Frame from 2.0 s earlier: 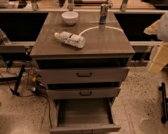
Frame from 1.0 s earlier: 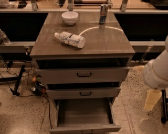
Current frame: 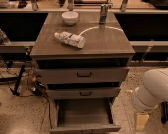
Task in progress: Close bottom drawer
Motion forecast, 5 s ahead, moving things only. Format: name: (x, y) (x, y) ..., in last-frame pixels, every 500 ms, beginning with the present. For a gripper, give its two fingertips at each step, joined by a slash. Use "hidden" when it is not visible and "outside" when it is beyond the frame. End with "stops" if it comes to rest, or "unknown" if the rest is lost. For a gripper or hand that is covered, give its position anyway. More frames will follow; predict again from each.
robot gripper with yellow fingers: (126, 91)/(138, 130) (117, 95)/(129, 132) (107, 100)/(118, 133) (96, 105)/(106, 133) (90, 110)/(100, 133) (90, 111)/(99, 133) (90, 111)/(98, 133) (89, 105)/(94, 130) (92, 101)/(96, 124) (94, 104)/(96, 125) (96, 109)/(97, 129)

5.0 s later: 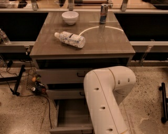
gray drawer with black handle: (85, 116) (85, 116) (85, 115) (85, 110) (85, 109) (85, 110) stops
robot gripper with yellow fingers: (96, 109)/(97, 129) (95, 112)/(95, 130) (93, 116)/(94, 130) (92, 115)/(92, 123) (91, 116)/(91, 121) (91, 115)/(91, 124) (91, 112)/(92, 129) (94, 108)/(95, 133) (99, 109)/(100, 133) (100, 114)/(102, 133) (100, 122)/(102, 132)

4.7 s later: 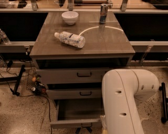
gray drawer with black handle: (85, 111) (85, 111) (85, 111) (85, 111) (85, 109) (84, 105) stops
robot gripper with yellow fingers: (101, 116)/(103, 133) (100, 125)/(101, 131) (98, 128)/(99, 130) (95, 127)/(96, 129) (93, 123)/(93, 125) (92, 119)/(92, 121) (91, 116)/(91, 118) stops

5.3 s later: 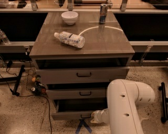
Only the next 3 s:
gray drawer with black handle: (84, 104) (84, 99) (84, 98) stops
robot gripper with yellow fingers: (91, 115)/(91, 122) (92, 109)/(92, 127) (92, 107)/(93, 130) (94, 111)/(95, 124) (101, 114)/(101, 115) (101, 112)/(102, 113) (102, 110)/(103, 112)

